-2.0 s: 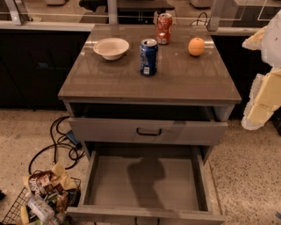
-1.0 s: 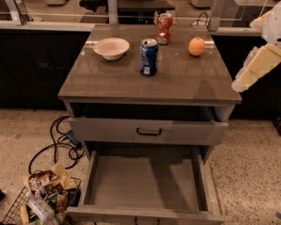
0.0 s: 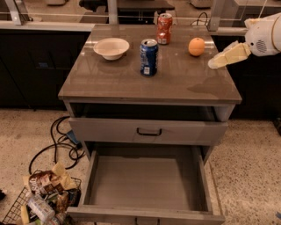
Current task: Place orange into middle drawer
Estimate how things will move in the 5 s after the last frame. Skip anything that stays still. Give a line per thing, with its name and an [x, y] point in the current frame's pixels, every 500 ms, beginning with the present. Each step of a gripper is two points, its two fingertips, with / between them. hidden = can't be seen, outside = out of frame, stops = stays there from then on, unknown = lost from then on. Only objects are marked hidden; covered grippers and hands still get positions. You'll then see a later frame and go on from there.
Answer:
orange: [196, 47] [196, 47] [196, 47] [196, 47] [196, 47] [196, 47] [196, 47] [197, 46] [197, 46] [199, 44] [201, 42]
robot gripper with cream fingers: [211, 65]/[245, 22] [209, 60]/[246, 18] [207, 60]/[245, 19] [199, 57]/[234, 25] [192, 56]/[226, 31] [187, 57]/[220, 37] [184, 56]/[216, 41] [185, 50]/[206, 40] [187, 48]/[198, 41] [189, 47]/[201, 39] [191, 45]/[203, 37]

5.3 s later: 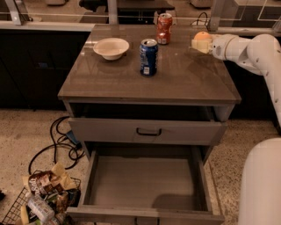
orange: [202, 41] [224, 35] [238, 39] [243, 50] [237, 68] [224, 82] [220, 87] [216, 109] [207, 136] [195, 154] [184, 165]
robot gripper with cream fingers: [193, 44]/[204, 36] [212, 39]/[224, 30] [225, 44]/[239, 33] [229, 57]/[245, 43] [223, 76]/[239, 60] [212, 90]/[227, 72] [207, 95]/[223, 76] [204, 118]/[217, 98] [197, 146]/[206, 125] [185, 164]/[193, 143] [176, 175]/[182, 154]

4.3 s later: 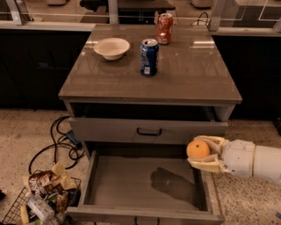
orange: [198, 150] [187, 161] [179, 164] [171, 164] [160, 165] [149, 171] [143, 174] [140, 175] [137, 178] [135, 179] [134, 179]
robot gripper with cream fingers: [188, 160]/[196, 139] [179, 171]/[185, 150] [171, 174]/[177, 154] [164, 173]/[170, 155] [153, 173]/[159, 157] [142, 179]/[147, 162] [137, 181]/[142, 165] [134, 183]/[139, 167] [131, 185]/[136, 169] [129, 186]/[134, 171] [129, 187]/[133, 171]

